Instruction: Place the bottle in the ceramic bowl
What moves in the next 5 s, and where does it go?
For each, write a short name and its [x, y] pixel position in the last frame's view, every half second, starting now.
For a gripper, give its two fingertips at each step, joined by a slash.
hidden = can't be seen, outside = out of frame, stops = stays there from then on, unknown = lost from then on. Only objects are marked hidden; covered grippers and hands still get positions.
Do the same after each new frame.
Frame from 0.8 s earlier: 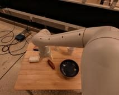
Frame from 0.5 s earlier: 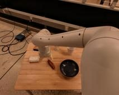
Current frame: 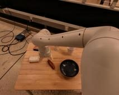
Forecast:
robot's right gripper: [41, 63]/[53, 61] [41, 63]/[53, 61] [41, 63]/[53, 61] [41, 63]/[53, 61] [42, 61]/[53, 60] [46, 55]/[56, 53] [50, 52]/[59, 48] [53, 49]/[61, 45] [54, 48]/[61, 44] [55, 46]/[61, 41] [55, 46]/[61, 41]

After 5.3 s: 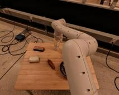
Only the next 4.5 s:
clear bottle with white label: [56, 46] [56, 46] [56, 47] [57, 48] [59, 50] [60, 53] [64, 59] [67, 65] [68, 67] [69, 68]
robot's right gripper: [54, 46]/[60, 41] [54, 46]/[59, 42] [57, 45]/[58, 44] [58, 45]/[58, 44] [59, 46]/[59, 46] [60, 50]/[61, 50] [65, 57]/[66, 57] [67, 62]/[69, 61] [65, 66]/[73, 62] [64, 67]/[74, 62]

